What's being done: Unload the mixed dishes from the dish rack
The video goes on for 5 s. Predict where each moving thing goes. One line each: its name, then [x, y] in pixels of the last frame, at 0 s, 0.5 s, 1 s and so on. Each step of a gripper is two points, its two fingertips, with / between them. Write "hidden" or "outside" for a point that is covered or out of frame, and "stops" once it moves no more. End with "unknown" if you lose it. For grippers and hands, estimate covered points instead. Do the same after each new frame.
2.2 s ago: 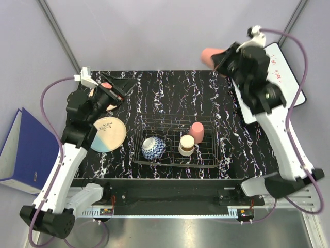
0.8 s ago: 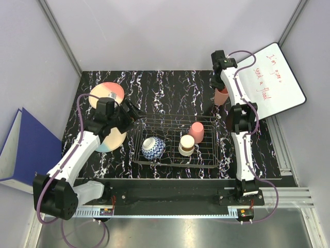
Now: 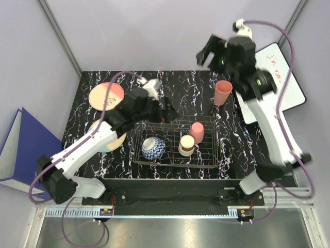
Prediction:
pink cup: [196, 133] [196, 133] [196, 133] [196, 133] [195, 114] [190, 109] [191, 111] [196, 112] [221, 82] [232, 73] [227, 81]
robot's left gripper: [163, 114]/[178, 115] [186, 119]/[201, 127] [191, 121]/[206, 129] [194, 124]/[204, 129] [191, 114]/[201, 119] [176, 94]/[177, 93] [181, 101]/[178, 99] [186, 106]/[184, 104] [152, 87]/[157, 82] [136, 113]/[148, 107] [136, 120]/[149, 115]
robot's right gripper: [200, 55]/[218, 61] [211, 94]/[227, 98] [212, 101]/[228, 105] [212, 104]/[226, 109] [213, 104]/[228, 109] [209, 109]/[220, 109] [201, 110]/[208, 108] [195, 108]/[197, 108] [225, 72]/[225, 72] stops

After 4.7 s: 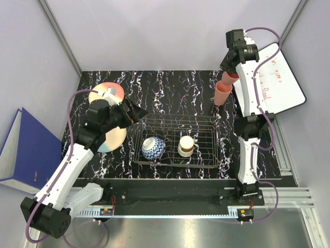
pink cup: [229, 79] [226, 82] [224, 88] [223, 91] stops
cream cup with brown band: [186, 146] [186, 146] [186, 146] [186, 146] [186, 146] [186, 146] [185, 145] [184, 144] [179, 114] [184, 107] [191, 111]
robot's left gripper: [136, 118]/[148, 112] [137, 122]/[149, 116] [138, 123]/[151, 117] [138, 122]/[151, 116] [154, 126]/[169, 127] [176, 136]/[192, 143] [178, 139]/[194, 146] [179, 138]/[190, 143] [165, 102]/[171, 104] [180, 105]/[179, 105] [186, 108]/[185, 108]
robot's right gripper: [226, 71]/[226, 71] [224, 73]/[224, 74] [221, 78]/[222, 78] [218, 70]/[225, 74] [202, 79]/[216, 81] [202, 114]/[214, 116] [202, 119]/[213, 120] [202, 119]/[213, 121] [204, 120]/[213, 121] [200, 118]/[204, 117] [193, 113]/[196, 113]

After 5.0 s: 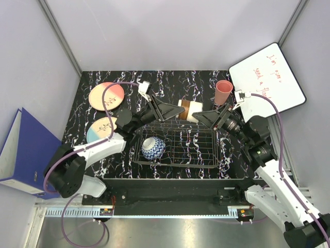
cream cup with brown band: [190, 111] [195, 113] hidden hidden [232, 113] [231, 116] [231, 119] [230, 119] hidden hidden hidden
robot's left gripper: [185, 108]/[184, 108] [188, 109]/[187, 108] [148, 100]/[158, 97] [142, 114]/[156, 109] [142, 117]/[156, 113] [143, 119]/[157, 115] [145, 121]/[159, 117] [142, 122]/[157, 119] [134, 126]/[152, 126] [146, 137]/[163, 148] [147, 141]/[160, 152]
robot's right gripper: [193, 113]/[197, 113] [196, 114]/[196, 114] [226, 104]/[226, 104] [238, 108]/[238, 108] [229, 110]/[229, 110] [226, 115]/[226, 115] [225, 110]/[229, 112] [225, 93]/[230, 97] [207, 117]/[213, 120] [204, 117]/[208, 119] [203, 119]/[208, 122]

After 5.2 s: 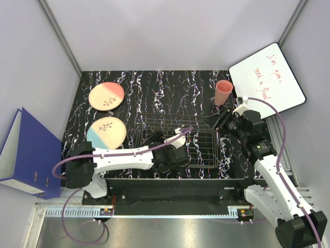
blue patterned bowl with red interior: hidden [154, 150] [154, 150] [153, 149] [152, 149] [152, 148] [151, 143] hidden [169, 115] [174, 113] [182, 111]
robot's left gripper: [147, 141]/[160, 152] [151, 142]/[165, 154] [152, 143]/[165, 154] [151, 143]/[164, 153] [151, 142]/[162, 150] [149, 142]/[160, 150] [149, 137]/[159, 145] [150, 132]/[162, 139] [139, 108]/[151, 109] [168, 112]/[172, 111] [173, 106]/[170, 105]

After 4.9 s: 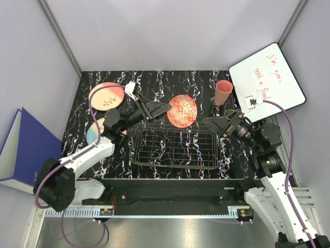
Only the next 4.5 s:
blue patterned bowl with red interior: [182, 111] [183, 111] [183, 111] [186, 106] [184, 68] [177, 74] [174, 89] [175, 96] stops
robot's left gripper: [172, 107]/[171, 105] [174, 107]/[171, 105] [174, 107]/[172, 104] [174, 107]/[173, 104] [141, 101]/[148, 96] [132, 117]/[143, 111] [134, 124]/[146, 118] [135, 126]/[147, 119] [136, 127]/[147, 121] [132, 128]/[145, 122]
robot's right gripper: [203, 119]/[206, 118] [198, 115]/[201, 115] [189, 109]/[192, 109] [190, 111]/[190, 111] [190, 71]/[190, 71] [185, 79]/[185, 79] [183, 96]/[183, 96] [184, 102]/[184, 102] [180, 101]/[188, 104] [187, 80]/[203, 85]

